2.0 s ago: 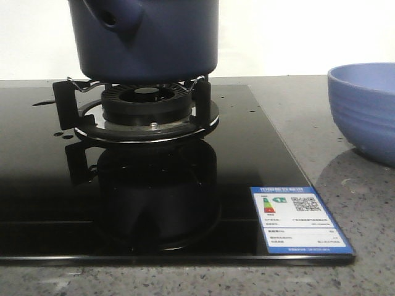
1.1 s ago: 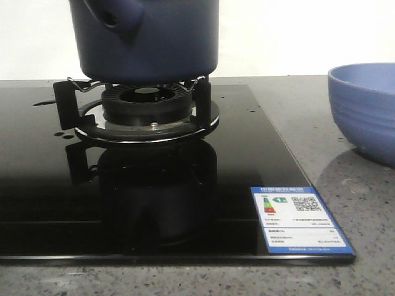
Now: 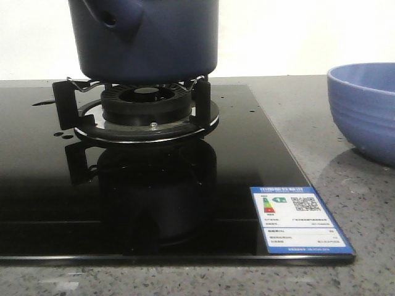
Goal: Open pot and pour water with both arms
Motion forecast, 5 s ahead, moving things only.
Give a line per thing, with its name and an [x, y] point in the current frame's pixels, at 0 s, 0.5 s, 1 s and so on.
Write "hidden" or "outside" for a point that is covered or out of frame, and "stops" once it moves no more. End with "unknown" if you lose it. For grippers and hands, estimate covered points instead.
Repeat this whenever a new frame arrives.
light blue bowl: [367, 110] [368, 107] [358, 35] hidden hidden hidden hidden hidden hidden hidden hidden

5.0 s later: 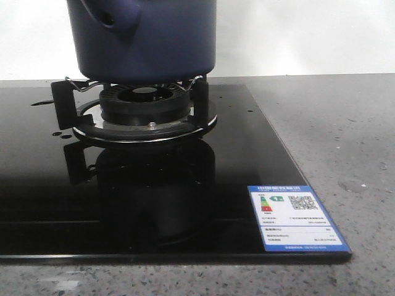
light blue bowl: hidden [352, 17] [370, 83] [371, 104] [373, 108] stops

